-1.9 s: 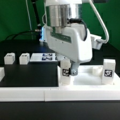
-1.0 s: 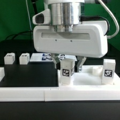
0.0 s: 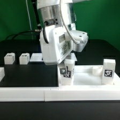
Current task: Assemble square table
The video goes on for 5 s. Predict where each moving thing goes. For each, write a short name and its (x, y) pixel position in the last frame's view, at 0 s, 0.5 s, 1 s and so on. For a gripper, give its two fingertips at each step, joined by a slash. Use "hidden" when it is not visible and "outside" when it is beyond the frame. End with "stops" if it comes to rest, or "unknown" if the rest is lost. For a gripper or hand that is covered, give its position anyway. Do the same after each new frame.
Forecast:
gripper: (68, 69)/(65, 73) (67, 67)/(70, 73) (61, 69)/(76, 73) (61, 71)/(76, 73) (64, 71)/(72, 73) (67, 70)/(67, 74) (70, 71)/(67, 75) (72, 69)/(67, 78) (66, 68)/(75, 76) (58, 72)/(80, 74) (64, 72)/(73, 74)

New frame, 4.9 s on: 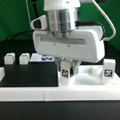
gripper: (63, 72)/(75, 74) (65, 72)/(71, 75) (69, 71)/(67, 75) (70, 71)/(66, 75) (76, 67)/(68, 76) (87, 47)/(81, 54) (86, 49)/(81, 56) (85, 49)/(81, 56) (69, 47)/(78, 48) (65, 48)/(80, 49) (65, 48)/(80, 49)

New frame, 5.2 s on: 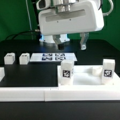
white table leg with tags: (67, 73) (67, 73) (67, 73) (67, 73) (67, 73) (67, 73) (67, 73) (66, 73) (62, 72) (64, 69) (76, 67)
white table leg with tags: (108, 73) (108, 73) (108, 73) (108, 73) (108, 73) (108, 73) (108, 73) (107, 72) (98, 68) (86, 61) (83, 57)
white square tabletop: (86, 78) (86, 78) (86, 78) (86, 78) (86, 78) (86, 78) (86, 78) (85, 78) (75, 76) (63, 74) (63, 73)
gripper: (65, 48)/(80, 49) (58, 65)/(80, 65) (58, 70)/(80, 70) (54, 77)/(75, 76) (51, 80)/(72, 79) (58, 80)/(63, 79) (58, 80)/(60, 79) (58, 80)/(60, 79) (41, 79)/(42, 79) (52, 80)/(53, 80) (51, 81)/(51, 80)

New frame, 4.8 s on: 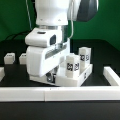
white table leg with tags: (73, 67) (80, 67) (86, 66) (90, 64) (93, 62) (89, 60) (85, 58) (84, 58) (84, 59) (91, 58) (91, 60)
white table leg with tags: (85, 58) (81, 57) (78, 56) (75, 55) (71, 55) (63, 54) (55, 55) (52, 56) (51, 58) (59, 57) (58, 59)
white square tabletop: (62, 73) (65, 74) (67, 75) (68, 75) (69, 75) (66, 74) (62, 75) (65, 76) (69, 77) (78, 76) (79, 78)
gripper: (51, 81)/(52, 80) (67, 84)/(67, 83) (66, 85)/(66, 84) (90, 85)/(89, 84) (87, 85)/(85, 84) (89, 83)/(88, 82) (86, 81)/(85, 81) (97, 79)/(95, 79) (94, 80)/(93, 80) (104, 79)/(102, 79) (103, 80)/(97, 79)

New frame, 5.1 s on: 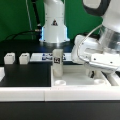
white square tabletop: (78, 78) (78, 78) (77, 78) (76, 78) stops
gripper: (101, 80)/(96, 79) (103, 81)/(83, 77) (102, 81)/(82, 77) (95, 57)/(73, 51) (74, 50)/(53, 43) (70, 50)/(49, 43) (51, 39)/(40, 31) (48, 41)/(44, 33) (37, 39)/(45, 35) (36, 39)/(48, 37) (23, 42)/(40, 42)

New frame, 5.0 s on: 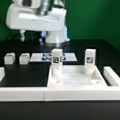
white table leg with tags: (25, 58) (25, 58) (25, 58) (25, 58) (25, 58) (26, 58) (29, 58) (29, 58) (26, 42) (26, 38) (28, 39)
gripper: (23, 42)/(40, 42) (18, 45)/(35, 45) (11, 48)/(29, 48) (16, 53)/(32, 51) (18, 57)/(34, 55) (19, 60)/(35, 57) (24, 59)/(31, 58) (25, 59)/(32, 58) (21, 43)/(29, 40) (21, 39)/(29, 37) (29, 34)/(38, 32)

